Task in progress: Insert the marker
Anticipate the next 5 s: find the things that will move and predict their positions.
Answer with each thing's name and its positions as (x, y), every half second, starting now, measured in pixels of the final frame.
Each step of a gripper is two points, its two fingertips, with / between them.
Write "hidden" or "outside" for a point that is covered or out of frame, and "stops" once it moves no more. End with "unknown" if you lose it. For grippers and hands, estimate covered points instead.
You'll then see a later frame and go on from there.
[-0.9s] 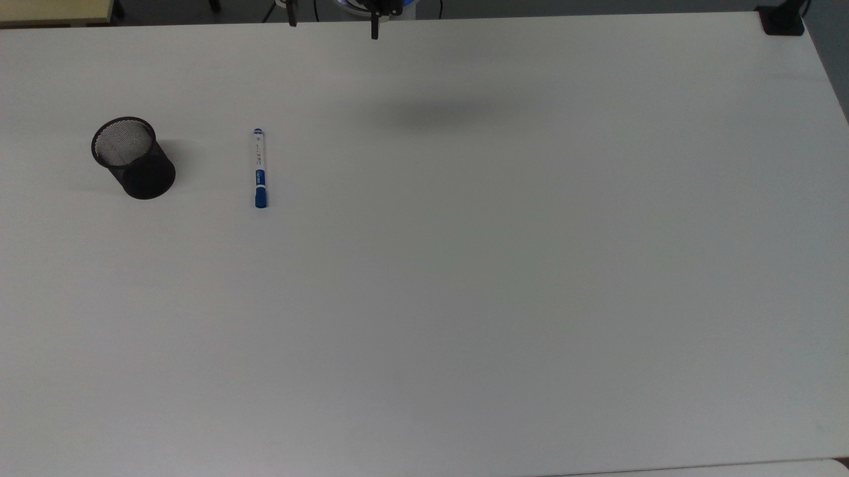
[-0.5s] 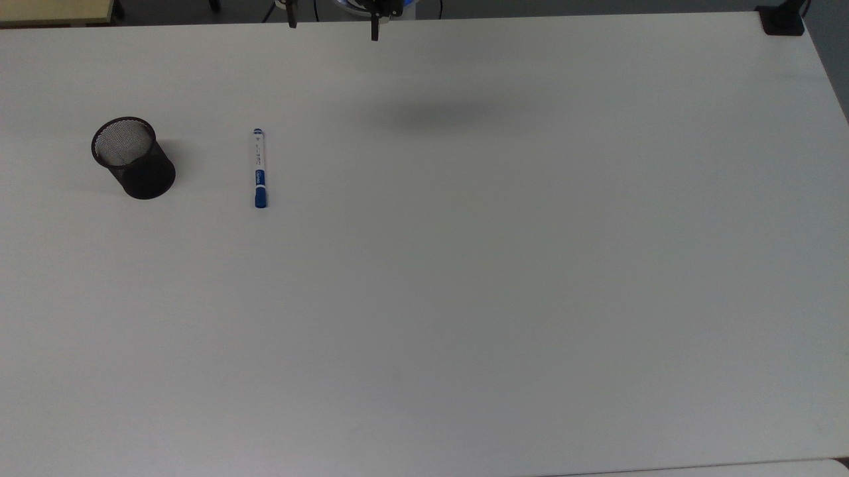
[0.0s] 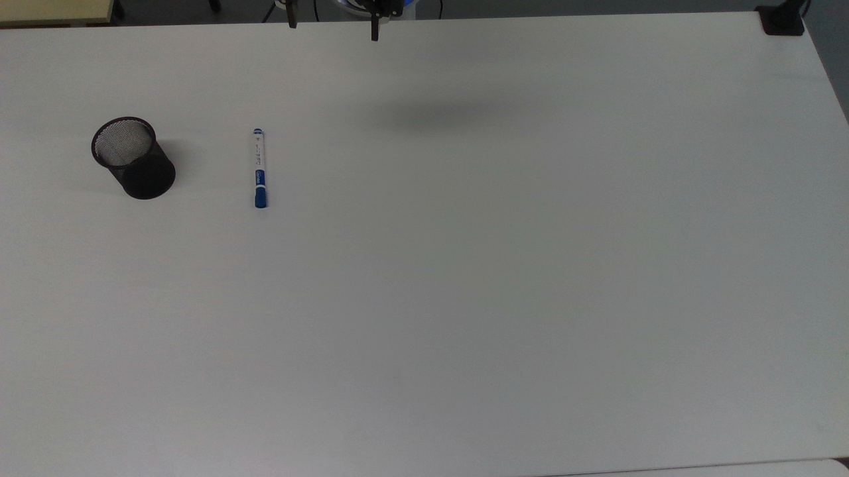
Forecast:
blue and white marker: (260, 168) (260, 168) (260, 168) (260, 168) (260, 168) (260, 168) (263, 168) (249, 165) (181, 161) (121, 153) (101, 151)
gripper: (297, 23)/(371, 34) (297, 41)/(369, 52) (245, 103)/(313, 109) (222, 152)/(283, 156) (234, 181)/(284, 183) (246, 194)/(279, 195) (258, 200)/(269, 200) (244, 196)/(256, 197) (164, 186)/(178, 188) (92, 166)/(106, 170) (72, 167)/(86, 171)

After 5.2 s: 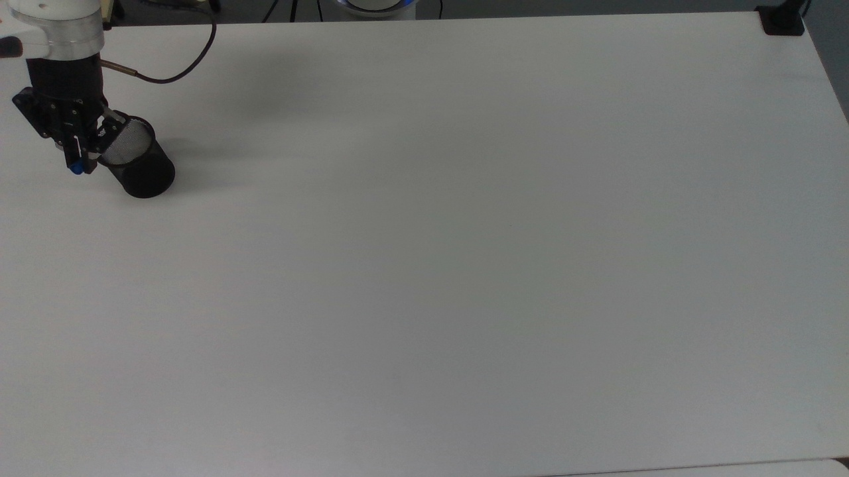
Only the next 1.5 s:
blue and white marker: (101, 151) (129, 156) stops
gripper: (76, 165)/(90, 169) (62, 158)/(110, 170) (132, 162)/(199, 173) (282, 91)/(353, 90)

